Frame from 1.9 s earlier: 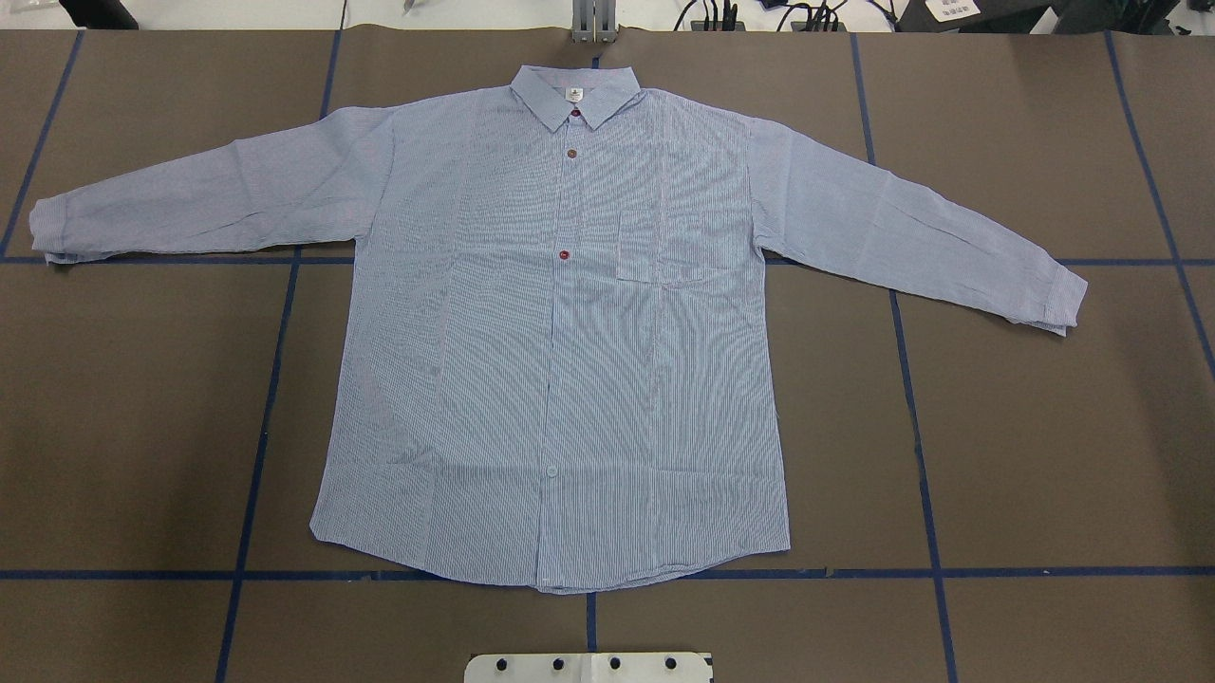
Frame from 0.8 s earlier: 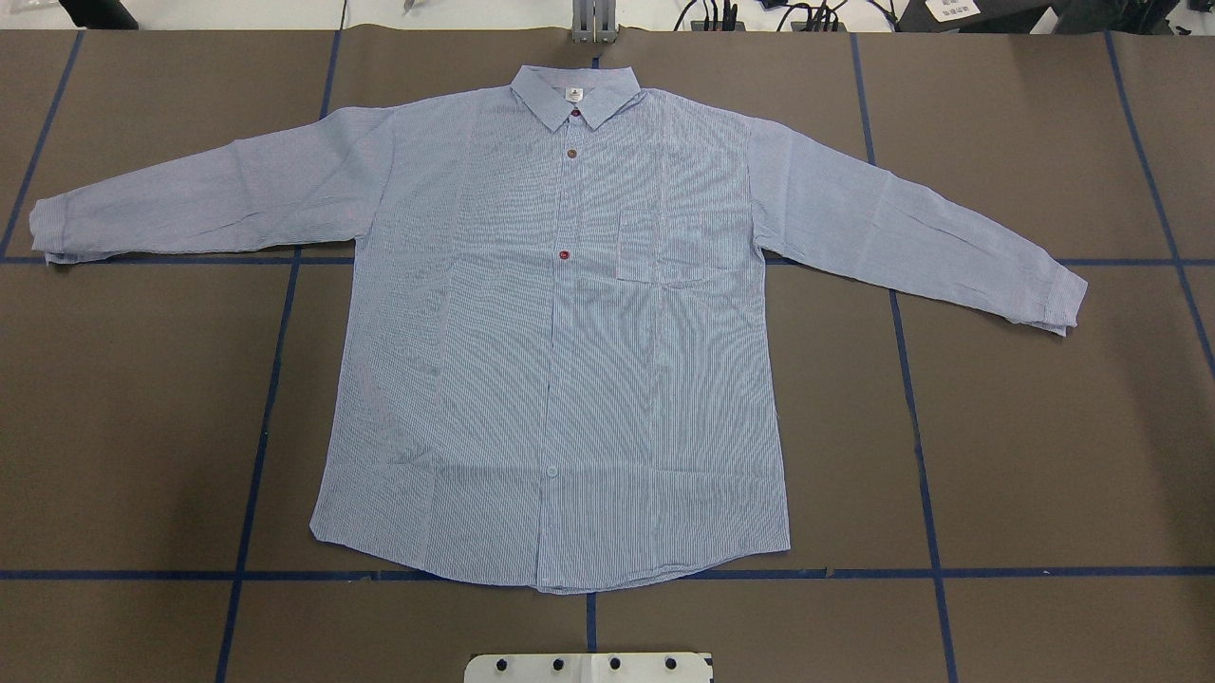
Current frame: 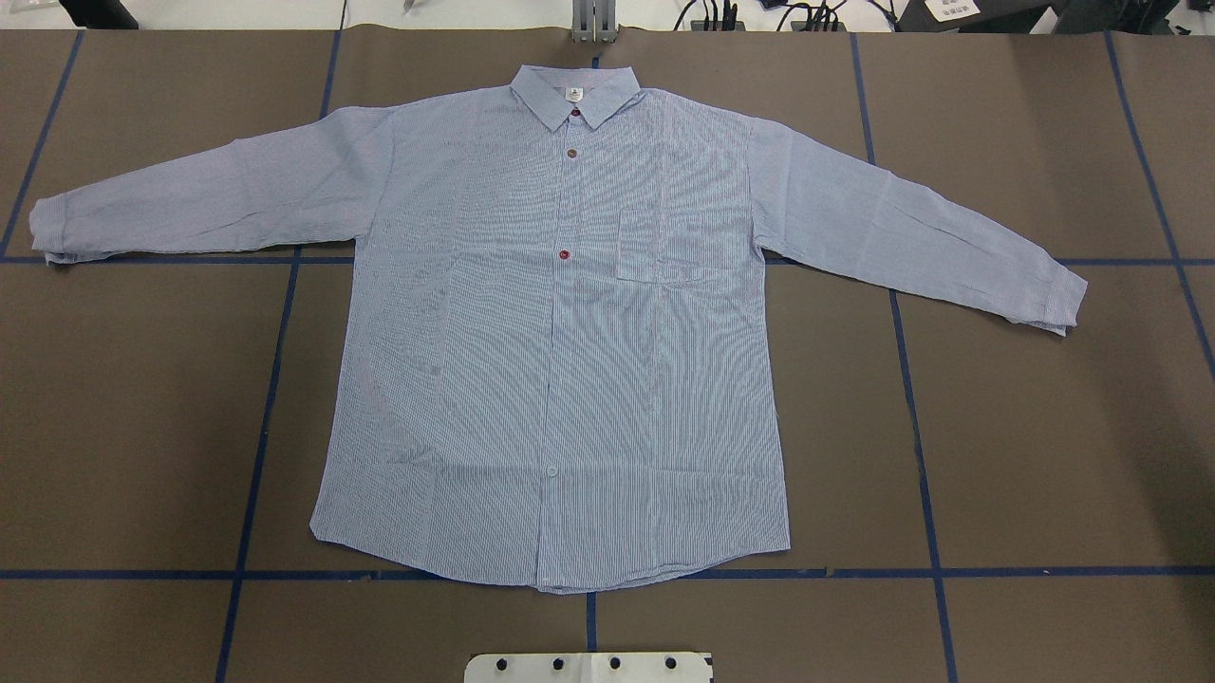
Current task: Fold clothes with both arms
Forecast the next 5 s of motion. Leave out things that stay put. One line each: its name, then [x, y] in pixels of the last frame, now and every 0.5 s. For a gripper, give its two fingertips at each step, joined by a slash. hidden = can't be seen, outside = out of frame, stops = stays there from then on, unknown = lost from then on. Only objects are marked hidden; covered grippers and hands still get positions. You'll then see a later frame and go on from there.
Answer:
light blue striped shirt: [562, 315] [562, 315] [562, 315] [562, 315] [561, 315] [560, 315] [556, 315] [550, 315] [539, 316] [523, 318] [518, 321]
robot's right gripper: outside [1096, 274]/[1155, 282] [1045, 290]/[1095, 303] [1047, 306]/[1087, 318] [1041, 304]/[1077, 318] [1026, 303]/[1058, 315] [1022, 294]/[1031, 297] [986, 237]/[987, 237] [833, 138]/[834, 138] [666, 65]/[667, 65] [547, 61]/[549, 62]

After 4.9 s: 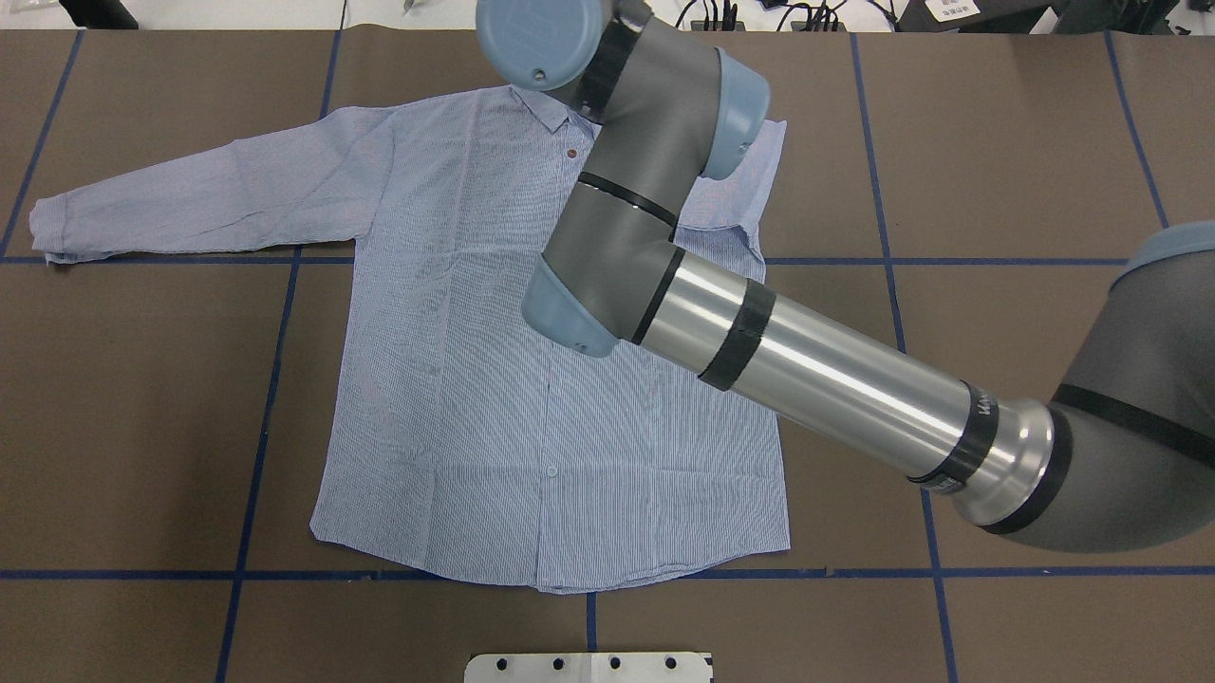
robot's left gripper: outside outside outside outside outside outside outside/[14, 151] [10, 176]/[76, 197] outside/[61, 246] outside/[46, 265] [19, 229]/[65, 247]
robot's right gripper: [571, 55]/[572, 56] [506, 83]/[507, 84] [434, 91]/[463, 103] [368, 54]/[444, 87] outside/[573, 19] [733, 48]/[824, 54] [972, 153]/[1062, 144] [1112, 225]/[1196, 215] stops

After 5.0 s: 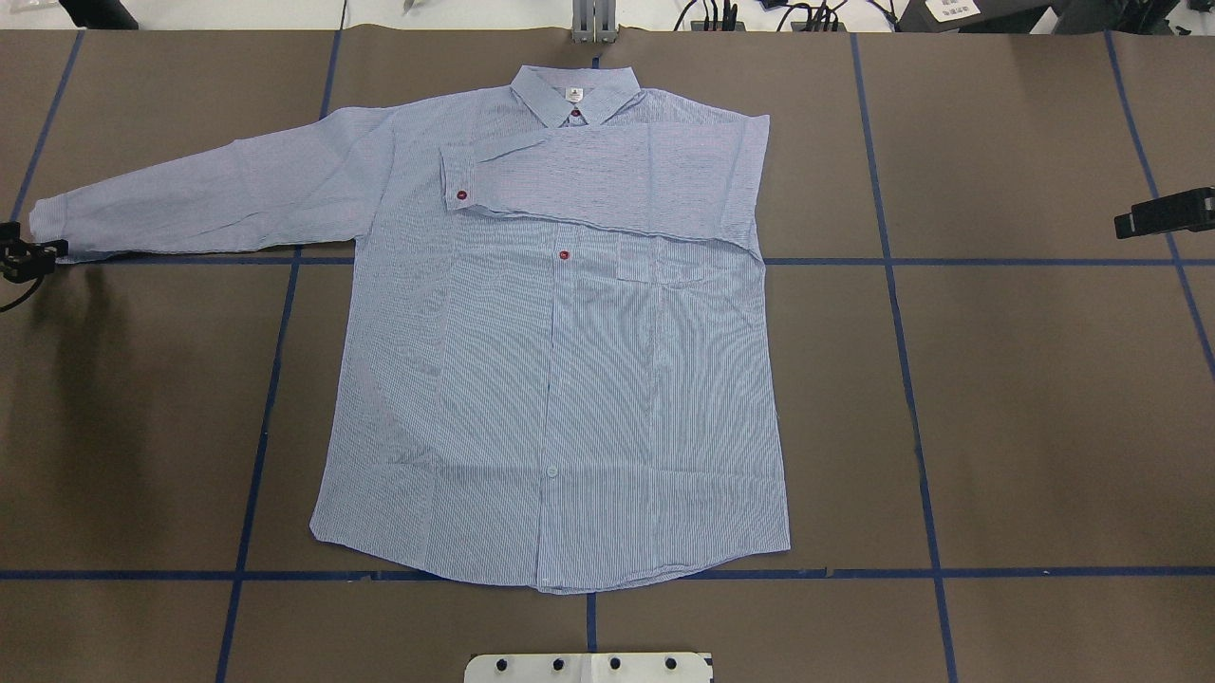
light blue striped shirt: [518, 323] [518, 323] [518, 323] [518, 323] [518, 323] [518, 323] [520, 323] [523, 323] [531, 324] [545, 328] [558, 337]
robot's left gripper: [19, 229]/[65, 247] [19, 231]/[64, 249] [18, 233]/[63, 250] [19, 234]/[63, 251] [28, 239]/[67, 254] [33, 249]/[65, 263] [55, 255]/[56, 256] [90, 236]/[90, 237] [150, 121]/[151, 121] [322, 41]/[323, 41] [544, 71]/[545, 71]

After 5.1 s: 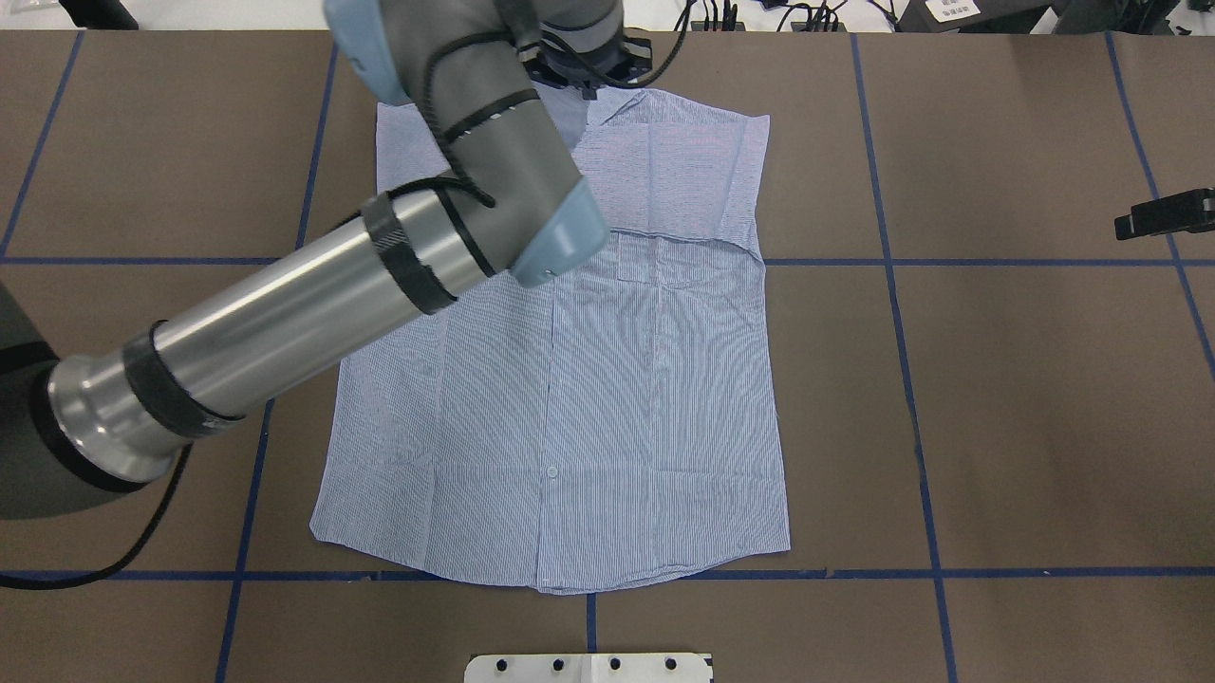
robot's left gripper: [588, 94]/[589, 94] [687, 196]/[688, 196] [726, 197]/[743, 195] [661, 160]/[733, 159] [546, 184]/[617, 193] [362, 257]/[437, 273] [276, 379]/[346, 388] [282, 453]/[349, 455] [315, 479]/[354, 482] [313, 498]/[349, 500] [311, 501]/[347, 504]
robot's right gripper: [1121, 228]/[1203, 219] [1121, 229]/[1204, 220] [1121, 229]/[1204, 220] [1120, 227]/[1202, 220] [1083, 212]/[1163, 218] [958, 295]/[1037, 312] [860, 434]/[945, 452] [843, 461]/[928, 479] stops

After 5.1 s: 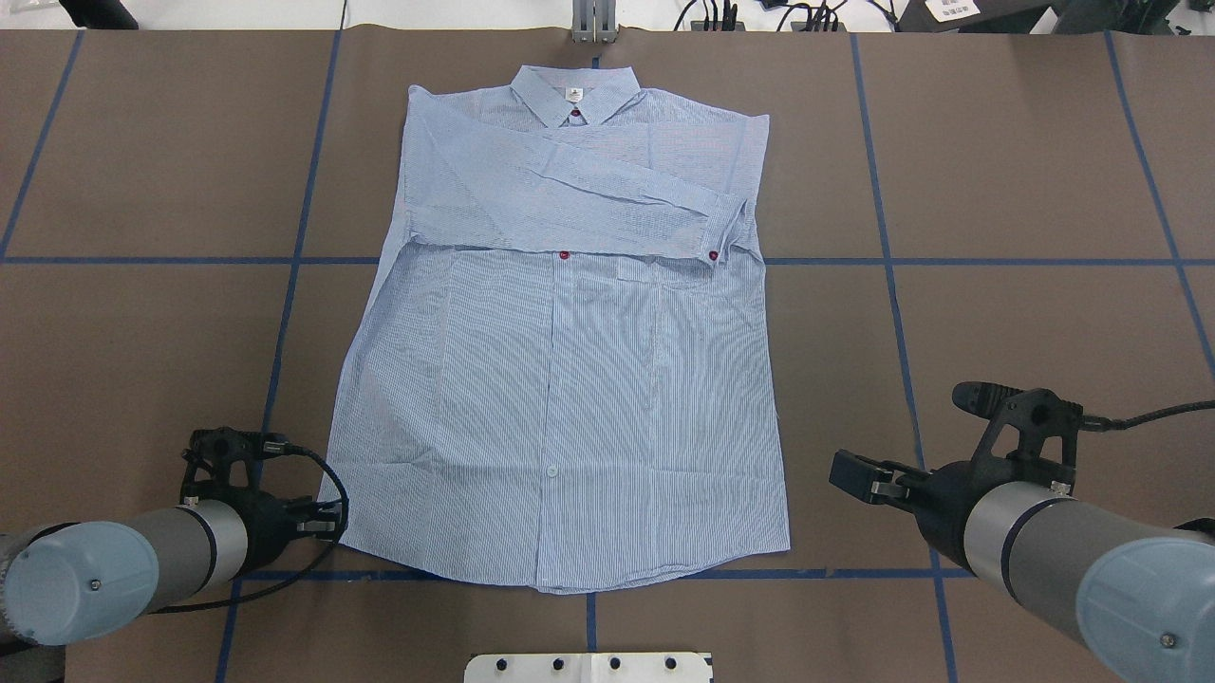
robot's left gripper: [312, 502]/[347, 505] [317, 513]/[350, 515] [316, 518]/[348, 520] [317, 521]/[344, 523] [338, 529]/[340, 529] [349, 526]/[350, 526] [357, 515]/[358, 515] [357, 501]/[359, 501] stops
robot's right gripper: [842, 461]/[926, 479] [842, 461]/[926, 479] [843, 459]/[927, 477] [843, 460]/[927, 477] [842, 460]/[926, 478] [818, 461]/[896, 481] [816, 474]/[868, 490] [804, 501]/[831, 511] [788, 520]/[813, 529] [778, 532]/[803, 542] [777, 538]/[804, 548]

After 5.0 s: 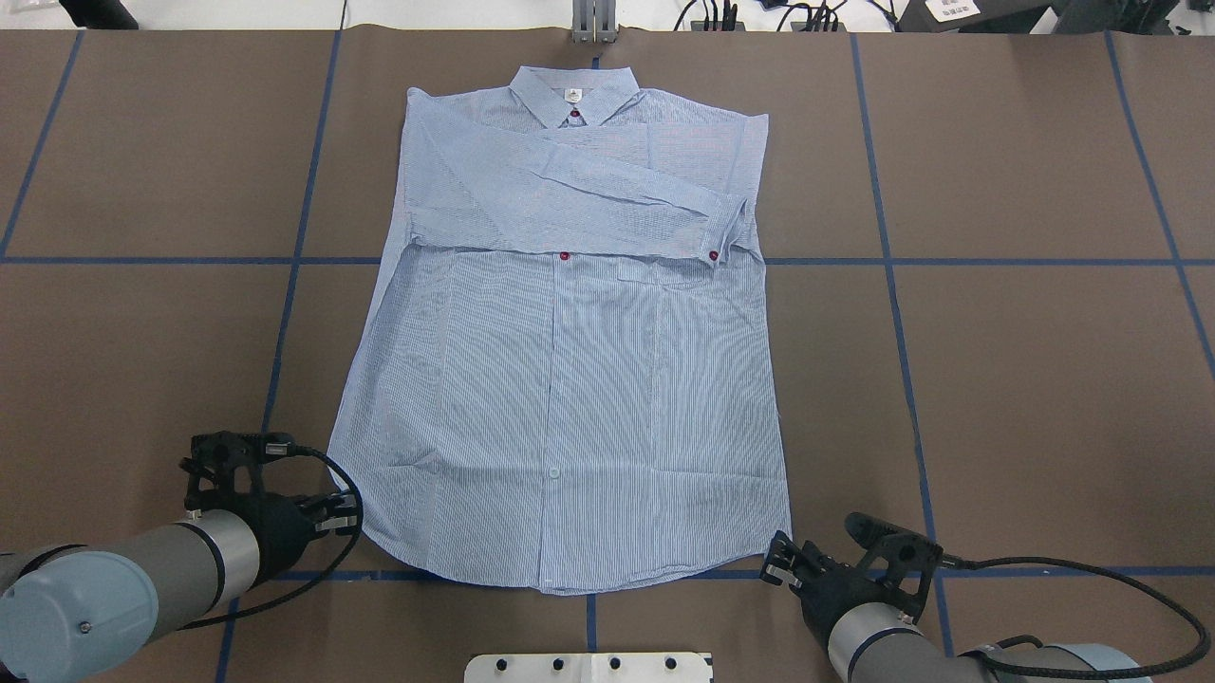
light blue striped shirt: [570, 343] [570, 343] [570, 343] [570, 343] [570, 351] [570, 416] [573, 411] [565, 362] [548, 303] stops
robot's left gripper: [354, 495]/[356, 495] [353, 495]/[355, 495] [353, 494]/[355, 494] [356, 495]/[357, 495] [361, 495]/[363, 495] [339, 538]/[340, 538] [300, 515]/[302, 515] [351, 311]/[353, 311] [334, 167]/[336, 167] [370, 149]/[372, 149] [378, 153]/[380, 153]
robot's right gripper: [777, 538]/[804, 547] [775, 542]/[801, 551] [763, 544]/[784, 552] [780, 541]/[781, 541] [787, 535]/[787, 535] [827, 550]/[827, 550] [850, 517]/[850, 517] [838, 348]/[839, 349] [824, 212]/[824, 212] [780, 189]/[780, 190] [717, 184]/[726, 187]

